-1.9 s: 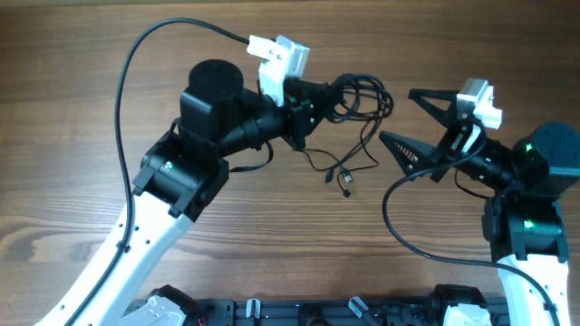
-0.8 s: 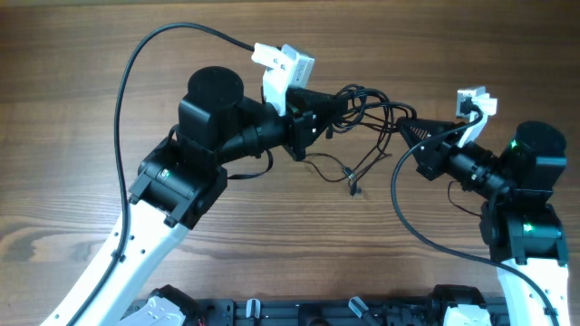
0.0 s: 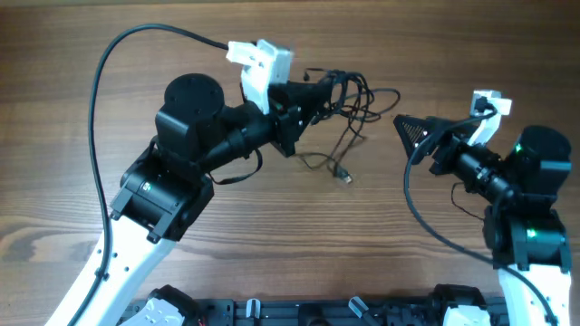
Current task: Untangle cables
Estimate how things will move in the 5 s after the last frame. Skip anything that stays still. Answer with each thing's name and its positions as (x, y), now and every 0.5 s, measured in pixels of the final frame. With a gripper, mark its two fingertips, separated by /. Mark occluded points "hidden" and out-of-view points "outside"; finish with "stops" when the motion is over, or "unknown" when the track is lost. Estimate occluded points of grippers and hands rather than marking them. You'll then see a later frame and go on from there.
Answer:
tangled black cables: (348, 110) (357, 127) (364, 129) (359, 124) (351, 122) (343, 120) (299, 104) (294, 120) (364, 172) (362, 168) (361, 162)
robot's left gripper: (328, 90)/(328, 90) (343, 98)/(343, 98) (351, 103)/(351, 103) (350, 101)/(350, 102) (366, 116)/(366, 117) (366, 123)/(366, 123) (268, 69)/(268, 69) (273, 78)/(274, 78) (377, 141)/(378, 141) (382, 145)/(382, 145) (391, 147)/(391, 147)
robot's right gripper: (397, 118)/(426, 120) (390, 128)/(426, 106) (394, 117)/(429, 103) (392, 120)/(427, 105) (395, 116)/(432, 103) (406, 113)/(444, 119) (392, 126)/(429, 123) (381, 145)/(413, 112) (380, 160)/(409, 119) (390, 140)/(423, 117) (400, 132)/(437, 127)

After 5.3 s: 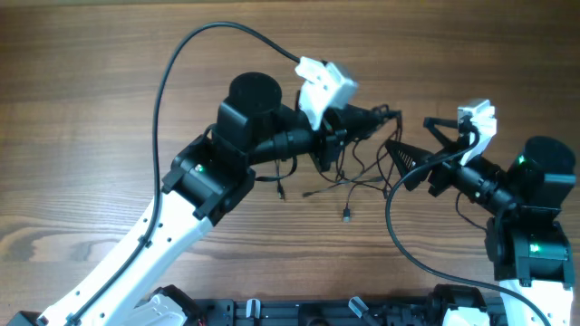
tangled black cables: (361, 158) (364, 158) (368, 155) (364, 140) (355, 121) (357, 113) (355, 134) (353, 155) (352, 167) (352, 154) (347, 149)
robot's left gripper: (375, 118)/(376, 119) (383, 124)/(383, 124) (390, 129)/(391, 130) (384, 118)/(385, 118) (342, 101)/(342, 101) (308, 89)/(308, 89) (279, 80)/(279, 81) (291, 84)/(291, 84) (358, 132)/(358, 132) (356, 111)/(357, 111) (327, 86)/(327, 87)
robot's right gripper: (388, 141)/(424, 121) (396, 122)/(432, 108) (395, 123)/(429, 109) (392, 114)/(422, 119) (393, 111)/(425, 117) (398, 115)/(431, 124) (400, 118)/(434, 128) (383, 143)/(417, 111) (376, 165)/(402, 115) (374, 194)/(384, 141) (372, 176)/(389, 128)

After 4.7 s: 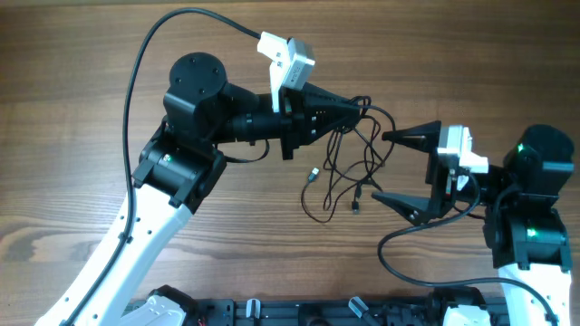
tangled black cables: (352, 152) (344, 147) (354, 150) (364, 153) (354, 135) (359, 156) (371, 188) (385, 164) (395, 149) (396, 149) (389, 152)
robot's left gripper: (357, 109)/(357, 109) (347, 101)/(347, 101) (377, 120)/(377, 120) (379, 114)/(379, 115) (360, 86)/(360, 86) (365, 115)/(365, 116) (395, 163)/(395, 164) (360, 102)/(372, 145) (379, 127)/(395, 166) (386, 122)/(398, 145) (394, 124)/(394, 124)
robot's right gripper: (373, 191)/(383, 137) (373, 183)/(384, 135) (378, 162)/(378, 161) (378, 159)/(378, 159) (377, 160)/(399, 130) (379, 149)/(408, 105) (381, 171)/(385, 146) (395, 124)/(395, 123) (406, 106)/(407, 105) (402, 116)/(402, 115) (397, 117)/(398, 114)

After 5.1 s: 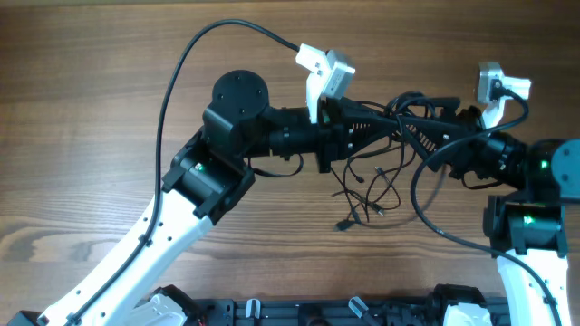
tangled black cables: (388, 152) (368, 142) (370, 151) (370, 154) (358, 145) (355, 144) (333, 138) (357, 173) (372, 186) (379, 166) (380, 161)
robot's left gripper: (394, 124)/(395, 124) (360, 100)/(360, 101) (384, 126)/(384, 126) (365, 118)/(365, 118) (363, 109)/(363, 109) (333, 86)/(334, 86) (312, 90)/(312, 90) (362, 140)/(362, 140) (378, 152)/(377, 164) (349, 103)/(371, 131) (374, 117)/(400, 123)
robot's right gripper: (394, 121)/(397, 103) (386, 137)/(402, 92) (392, 108)/(421, 94) (396, 104)/(426, 96) (386, 128)/(405, 104) (395, 122)/(395, 122) (391, 129)/(399, 118) (377, 165)/(397, 112) (384, 148)/(385, 147) (403, 110)/(404, 110) (407, 104)/(407, 104)

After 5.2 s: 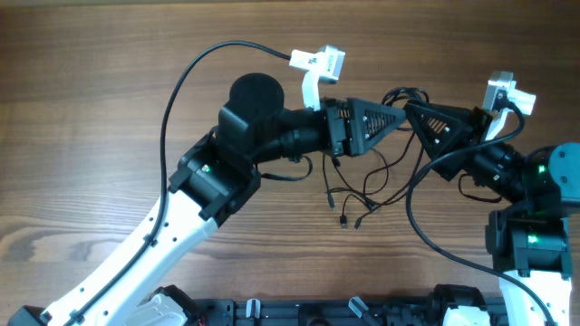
tangled black cables: (381, 158) (379, 159) (369, 157) (359, 156) (370, 165) (384, 176) (380, 168) (375, 161) (370, 155) (372, 164) (381, 185)
robot's left gripper: (379, 113)/(404, 117) (393, 114)/(399, 115) (383, 110)/(384, 110) (359, 107)/(359, 107) (391, 130)/(391, 130) (405, 145)/(405, 145) (370, 118)/(370, 118) (309, 108)/(309, 108) (300, 105)/(300, 105) (366, 141)/(367, 141) (374, 157)/(374, 158)
robot's right gripper: (405, 106)/(406, 105) (402, 108)/(402, 107) (392, 119)/(411, 95) (397, 120)/(438, 93) (403, 146)/(453, 105) (420, 131)/(421, 130) (426, 127)/(427, 126) (480, 111)/(480, 111) (410, 138)/(467, 104) (396, 157)/(444, 110) (413, 138)/(469, 99)

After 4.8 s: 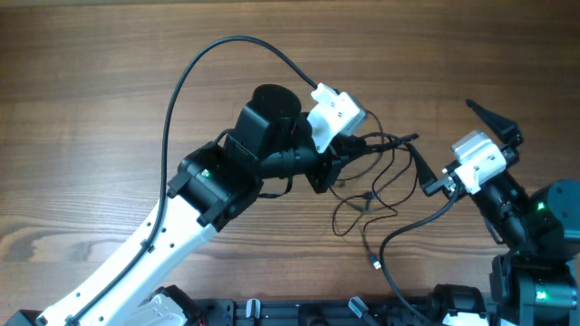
tangled black cables: (375, 177) (390, 197) (397, 188) (379, 181) (382, 182) (385, 184) (399, 180) (409, 177) (397, 174) (363, 160) (321, 135)
robot's left gripper: (367, 147)/(367, 148) (395, 171)/(395, 172) (391, 177)/(391, 177) (362, 183)/(362, 183) (375, 167)/(375, 167) (376, 171)/(376, 171) (400, 202)/(400, 202) (361, 199)/(362, 199) (341, 198)/(341, 198) (301, 135)/(301, 135) (247, 103)/(247, 103)
robot's right gripper: (411, 142)/(466, 102) (403, 144)/(456, 99) (426, 116)/(489, 81) (498, 76)/(562, 75) (392, 159)/(439, 111) (396, 150)/(448, 102) (415, 116)/(473, 78) (482, 70)/(539, 72) (523, 62)/(577, 81) (486, 86)/(546, 99) (462, 98)/(521, 103)

